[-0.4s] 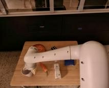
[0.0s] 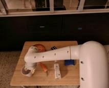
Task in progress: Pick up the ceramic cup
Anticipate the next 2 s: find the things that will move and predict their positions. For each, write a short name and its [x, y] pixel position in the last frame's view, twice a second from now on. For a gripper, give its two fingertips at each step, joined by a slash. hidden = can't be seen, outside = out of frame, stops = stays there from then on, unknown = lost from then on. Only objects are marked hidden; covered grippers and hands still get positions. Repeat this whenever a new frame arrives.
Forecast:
white ceramic cup: [27, 71] [26, 70] [26, 68] [26, 66] [26, 65]
robot's right gripper: [34, 74]/[25, 71] [31, 72]/[27, 71] [31, 70]/[28, 69] [31, 68]/[28, 67] [31, 65]/[29, 64]

